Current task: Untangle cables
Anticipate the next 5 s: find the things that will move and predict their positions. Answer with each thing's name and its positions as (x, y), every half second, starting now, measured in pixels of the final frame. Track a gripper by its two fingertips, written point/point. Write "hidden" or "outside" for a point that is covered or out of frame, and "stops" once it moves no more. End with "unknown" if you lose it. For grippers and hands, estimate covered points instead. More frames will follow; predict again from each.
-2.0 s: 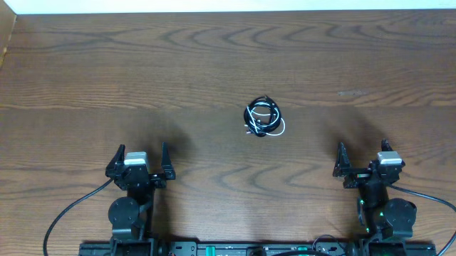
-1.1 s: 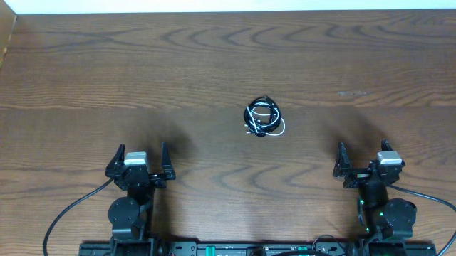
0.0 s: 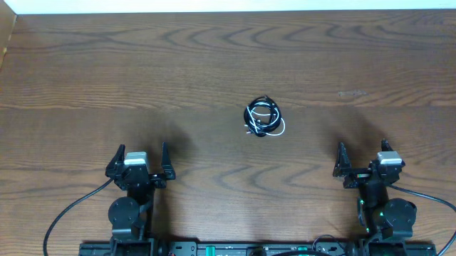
robot's left gripper: (124, 146)/(164, 145) (126, 146)/(165, 145) (126, 153)/(167, 154) (131, 153)/(171, 148) (145, 130)/(182, 126) (146, 119)/(185, 124) (166, 121)/(205, 135) (175, 120)/(197, 128) (180, 94)/(217, 105) (196, 104)/(229, 103) (231, 108)/(262, 110)
robot's right gripper: (340, 143)/(379, 142) (340, 143)/(379, 142) (340, 143)/(379, 141) (340, 143)/(379, 142) (325, 151)/(362, 140) (349, 160)/(395, 151) (337, 126)/(376, 123) (323, 122)/(351, 122) (322, 103)/(355, 102) (364, 90)/(405, 101) (367, 109)/(405, 125)

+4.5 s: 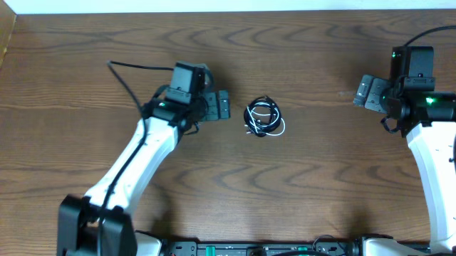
black cable: (262, 116) (262, 116) (262, 116) (262, 116) (270, 119) (276, 120) (266, 107) (264, 105) (267, 109) (266, 109) (250, 108)
white cable: (264, 119) (264, 119) (264, 119) (264, 119) (273, 124) (279, 126) (270, 114) (268, 114) (270, 119) (267, 117) (249, 112)
robot's left gripper: (196, 104)/(229, 103) (231, 108)/(262, 110) (234, 115)/(263, 117) (239, 114)/(258, 115) (246, 119)/(262, 121) (263, 119)/(264, 119) (257, 91)/(259, 91) (262, 94)/(263, 94) (269, 98)/(270, 98) (270, 96)/(271, 95) (249, 84)/(250, 84)
robot's right gripper: (364, 90)/(405, 101) (367, 109)/(405, 125) (364, 111)/(401, 128) (354, 115)/(389, 130) (352, 116)/(388, 130) (351, 118)/(386, 132) (296, 132)/(315, 123) (286, 132)/(298, 116) (279, 122)/(293, 105) (271, 125)/(282, 109) (294, 116)/(294, 116)

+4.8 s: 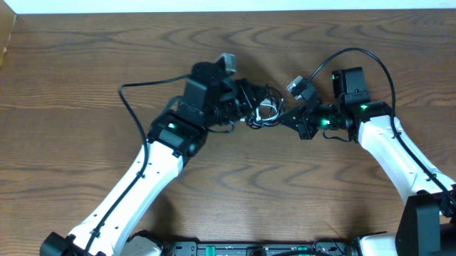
black cable: (265, 108) (227, 108) (264, 111) (252, 117) (256, 116) (266, 117) (269, 122) (275, 123) (281, 122) (277, 122) (274, 122)
white cable: (264, 111) (227, 114) (261, 107) (249, 117) (252, 117) (261, 117) (257, 118) (264, 125) (273, 132) (271, 131) (270, 129)
robot's left gripper: (265, 91)/(266, 90) (240, 87)/(241, 86) (259, 89)/(260, 88) (264, 94)/(264, 94) (263, 95)/(264, 94) (249, 110)/(250, 110) (189, 113)/(190, 113) (212, 107)/(228, 103) (255, 98)/(268, 100) (273, 109)/(284, 114) (276, 116)/(277, 116)
robot's right gripper: (279, 119)/(279, 119) (288, 114)/(307, 110) (274, 112)/(299, 105) (261, 113)/(283, 105) (258, 109)/(262, 106) (275, 116)/(275, 116) (284, 123)/(284, 123) (289, 112)/(289, 112) (295, 116)/(295, 116) stops

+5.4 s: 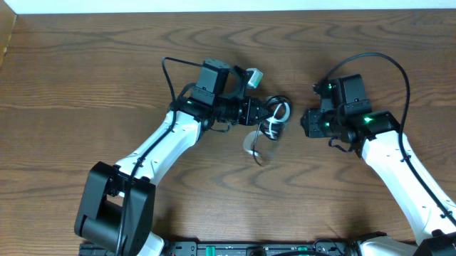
black cable: (271, 122) (267, 117) (271, 121) (273, 117) (297, 125) (327, 134) (324, 134) (317, 137) (318, 138) (292, 136) (292, 136)
white cable: (269, 128) (260, 122) (262, 126) (265, 124) (291, 130) (319, 134) (318, 133) (313, 137) (312, 139) (291, 133) (291, 132)
robot's left gripper: (272, 113)/(273, 113) (271, 110)/(272, 111) (276, 114)/(277, 114) (278, 114)/(278, 114) (255, 103)/(256, 103) (207, 96)/(207, 95) (218, 105)/(221, 106) (222, 109)/(225, 110) (219, 118)/(223, 119) (215, 120)/(223, 122) (227, 117)/(234, 119)
robot's right gripper: (303, 121)/(318, 121) (293, 114)/(316, 112) (274, 111)/(299, 102) (277, 104)/(307, 101) (305, 117)/(336, 127) (340, 125)/(370, 142) (316, 118)/(345, 127) (292, 121)/(319, 122) (305, 124)/(305, 124) (293, 105)/(293, 105) (308, 111)/(309, 111)

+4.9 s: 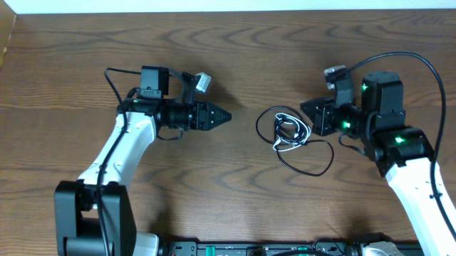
black cable: (292, 136) (292, 136) (292, 136) (293, 136) (293, 136) (294, 136) (295, 137) (288, 127) (268, 125) (262, 123) (260, 123)
white cable: (291, 132) (291, 132) (291, 132) (291, 131) (291, 131) (290, 132) (288, 135) (283, 119) (265, 123) (260, 119) (260, 120)
robot's left gripper: (224, 116)/(231, 117) (259, 121)/(268, 128) (269, 118)/(285, 120) (274, 118)/(287, 113) (279, 113)/(291, 108) (282, 118)/(291, 110) (286, 113)/(286, 112) (281, 101)/(282, 100) (272, 96)/(273, 96) (267, 97)/(268, 97) (267, 97)/(268, 97)
robot's right gripper: (303, 107)/(303, 107) (312, 121)/(334, 123) (340, 128)/(369, 142) (346, 131)/(376, 147) (346, 132)/(377, 147) (346, 132)/(377, 147) (346, 134)/(376, 149) (333, 127)/(366, 141) (300, 124)/(328, 127) (282, 128)/(303, 121) (274, 125)/(291, 115)

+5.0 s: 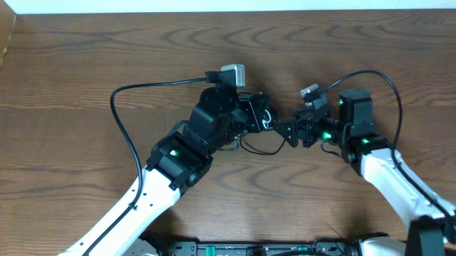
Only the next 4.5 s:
black cable: (260, 123) (261, 123) (296, 136) (291, 133) (281, 131) (282, 130) (282, 130) (283, 130) (281, 127) (276, 125)
white cable: (260, 120) (264, 120) (283, 132) (281, 131) (271, 135) (271, 136) (272, 137) (273, 138) (271, 136) (268, 136)
robot's left gripper: (267, 97)/(268, 97) (266, 101)/(267, 101) (223, 108)/(225, 108) (218, 109)/(237, 105) (257, 106)/(273, 108) (268, 109)/(281, 113) (276, 113)/(277, 113) (276, 115)/(283, 118) (280, 117)/(281, 117) (279, 116)/(280, 116)
robot's right gripper: (274, 125)/(291, 115) (271, 120)/(271, 120) (319, 148)/(319, 148) (302, 130)/(302, 130) (296, 123)/(296, 123) (295, 123)/(295, 123) (295, 122)/(295, 122) (294, 121)/(294, 121) (297, 124)/(300, 124) (302, 123)/(313, 124)

